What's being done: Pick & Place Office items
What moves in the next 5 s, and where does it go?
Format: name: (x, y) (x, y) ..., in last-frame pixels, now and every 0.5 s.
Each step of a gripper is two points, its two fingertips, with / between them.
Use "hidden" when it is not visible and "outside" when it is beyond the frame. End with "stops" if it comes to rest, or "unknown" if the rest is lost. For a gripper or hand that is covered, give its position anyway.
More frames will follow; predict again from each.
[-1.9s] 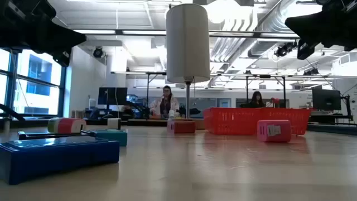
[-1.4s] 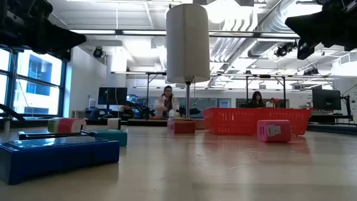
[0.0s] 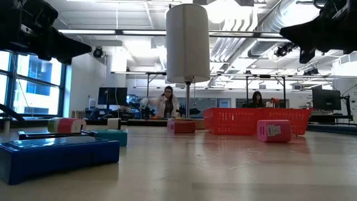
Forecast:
robot's left gripper: (90, 50)/(90, 50) (94, 46)/(89, 43) (98, 47)/(93, 44) (98, 48)/(93, 44) (98, 48)/(94, 45) (105, 54)/(105, 50) (119, 75)/(121, 73) (117, 99)/(119, 98) (126, 92)/(127, 90) (128, 90)/(127, 88) (122, 95)/(125, 95)
robot's right gripper: (279, 34)/(279, 34) (278, 31)/(278, 31) (277, 28)/(277, 30) (281, 16)/(280, 21) (272, 8)/(271, 13) (251, 15)/(251, 18) (243, 13)/(244, 17) (239, 21)/(240, 25) stops

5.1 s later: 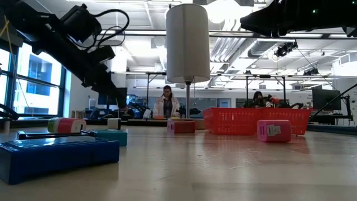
robot's left gripper: (118, 96)/(122, 98) (111, 106)/(113, 108) (104, 115)/(105, 117) (101, 119)/(104, 118) (102, 117)/(106, 116) (101, 118)/(104, 119) (102, 129)/(105, 132) (108, 133)/(112, 136) (109, 132)/(113, 136) stops

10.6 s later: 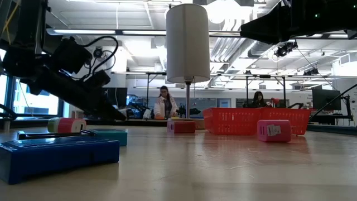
white USB wall charger: (122, 114) (127, 107) (129, 100) (131, 87) (133, 75) (135, 74) (138, 72) (143, 68) (149, 63) (153, 52) (154, 51)
robot's left gripper: (124, 119)/(125, 119) (129, 110)/(130, 110) (131, 105)/(132, 105) (135, 88)/(135, 86) (134, 77)/(134, 75) (138, 78)/(138, 76) (141, 76)/(141, 74) (146, 70)/(146, 67) (153, 61)/(153, 58) (156, 57)/(157, 55) (156, 56)/(157, 54)
robot's right gripper: (240, 29)/(239, 34) (240, 29)/(239, 34) (240, 29)/(239, 34) (240, 29)/(239, 34) (240, 28)/(239, 34) (240, 28)/(239, 34) (240, 29)/(239, 35) (240, 29)/(240, 36) (241, 32)/(240, 39) (242, 27)/(240, 39) (237, 37)/(236, 54)

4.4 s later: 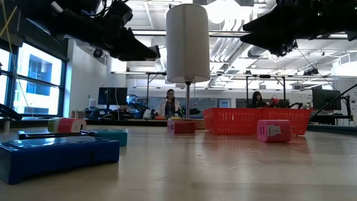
white USB wall charger: (153, 52) (154, 51) (154, 51) (154, 52) (153, 52) (153, 52) (154, 53) (154, 55) (159, 54) (166, 53) (171, 53)
robot's left gripper: (155, 58)/(156, 56) (156, 56)/(157, 54) (156, 56)/(156, 54) (156, 56)/(156, 55) (156, 57)/(156, 55) (156, 57)/(156, 56) (156, 57)/(156, 56) (157, 61)/(157, 59) (164, 56)/(164, 55) (173, 57)/(173, 56) (172, 57)/(173, 56)
robot's right gripper: (242, 29)/(240, 39) (238, 34)/(237, 51) (232, 55)/(234, 72) (231, 58)/(233, 75) (231, 58)/(233, 75) (231, 58)/(233, 75) (231, 55)/(232, 72) (230, 39)/(229, 57) (229, 33)/(228, 51) (225, 32)/(224, 51) (199, 28)/(198, 47)

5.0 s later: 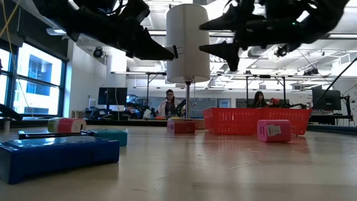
white USB wall charger: (171, 53) (171, 53) (171, 52) (171, 52) (172, 48) (173, 45) (175, 41) (182, 46) (188, 42) (192, 42) (193, 39)
robot's left gripper: (172, 57)/(173, 56) (172, 58)/(173, 57) (172, 57)/(173, 56) (172, 56)/(173, 56) (173, 55)/(173, 54) (173, 53)/(173, 53) (176, 46)/(177, 46) (185, 49)/(186, 50) (189, 43)/(191, 44) (193, 46)/(194, 47) (193, 43)/(195, 44)
robot's right gripper: (199, 28)/(198, 47) (189, 30)/(190, 48) (189, 36)/(191, 52) (189, 36)/(191, 52) (189, 34)/(191, 51) (189, 34)/(191, 51) (189, 34)/(191, 51) (189, 31)/(190, 50) stops

